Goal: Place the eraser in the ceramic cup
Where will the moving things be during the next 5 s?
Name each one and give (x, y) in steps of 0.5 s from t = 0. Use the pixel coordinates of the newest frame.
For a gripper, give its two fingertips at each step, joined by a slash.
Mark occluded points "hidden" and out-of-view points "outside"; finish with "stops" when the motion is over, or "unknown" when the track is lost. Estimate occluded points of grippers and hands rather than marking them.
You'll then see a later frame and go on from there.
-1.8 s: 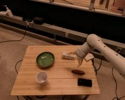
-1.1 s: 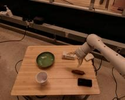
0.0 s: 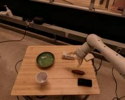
robot's right gripper: (77, 67)/(68, 56) (77, 67)/(68, 56) (83, 73)/(74, 62) (88, 74)/(78, 63) (89, 74)/(79, 63) (89, 79)/(81, 67) (89, 84)/(81, 71) (91, 86)/(84, 72) (90, 90)/(81, 77) (92, 91)/(83, 78) (94, 91)/(85, 79)

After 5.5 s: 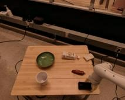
black rectangular eraser: (85, 86) (84, 86) (81, 84) (75, 79) (70, 75) (66, 73) (66, 73) (66, 70) (61, 67) (57, 65) (53, 63)
robot's right gripper: (91, 89)/(87, 83) (89, 87)/(88, 86) (85, 83)/(84, 82) (79, 77)/(79, 77) (72, 74)/(72, 74) (71, 71)/(70, 71) (70, 71)/(70, 71) (70, 68)/(69, 67) (67, 62)/(66, 62) (63, 60)/(62, 59) (56, 60)/(55, 60)

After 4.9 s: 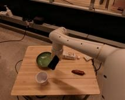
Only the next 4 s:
black rectangular eraser: (54, 62) (48, 65) (43, 68) (42, 70) (42, 72) (41, 74) (40, 75) stops
robot's right gripper: (57, 60)/(57, 60) (51, 62)/(50, 62) (47, 65)/(46, 65) (47, 65)/(46, 65) (45, 68)/(44, 68) (44, 71)/(41, 71) (47, 71)/(36, 72) (49, 70)/(34, 72) (51, 71)/(36, 73)

